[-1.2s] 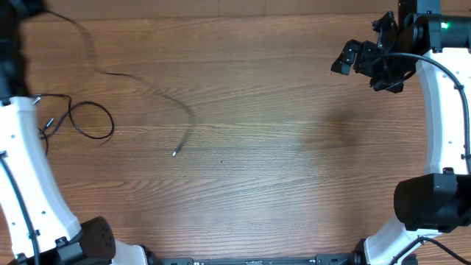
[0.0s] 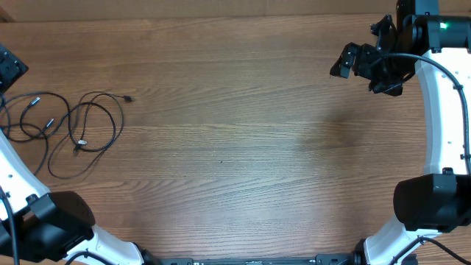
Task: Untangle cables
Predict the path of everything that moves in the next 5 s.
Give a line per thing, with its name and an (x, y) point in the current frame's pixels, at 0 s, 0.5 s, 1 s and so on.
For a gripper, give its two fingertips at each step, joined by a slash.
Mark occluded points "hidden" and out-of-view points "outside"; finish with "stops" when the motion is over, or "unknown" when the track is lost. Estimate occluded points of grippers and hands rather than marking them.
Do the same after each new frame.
robot's left gripper: outside/(19, 64) (66, 82)/(88, 69) (136, 91)/(173, 93) (156, 124)/(196, 123) (150, 141)/(186, 144) (146, 123)/(181, 125) stops
robot's right gripper: (331, 73)/(365, 85) (317, 73)/(350, 81) (352, 78)/(398, 85) (353, 84)/(398, 95) (353, 84)/(398, 95) (356, 85)/(402, 96) (370, 144)/(418, 152) (368, 104)/(416, 101) (345, 137)/(388, 132) (332, 150)/(369, 146) (332, 150)/(368, 146)

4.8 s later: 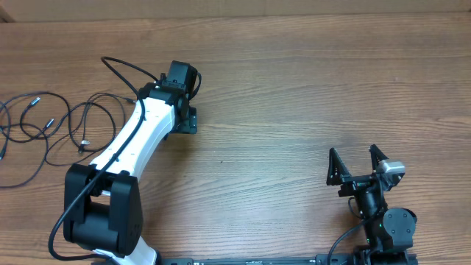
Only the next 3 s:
robot's left gripper: (146, 123)/(181, 124) (146, 123)/(181, 124) (138, 83)/(178, 78) (122, 114)/(166, 119) (129, 153)/(169, 156) stops

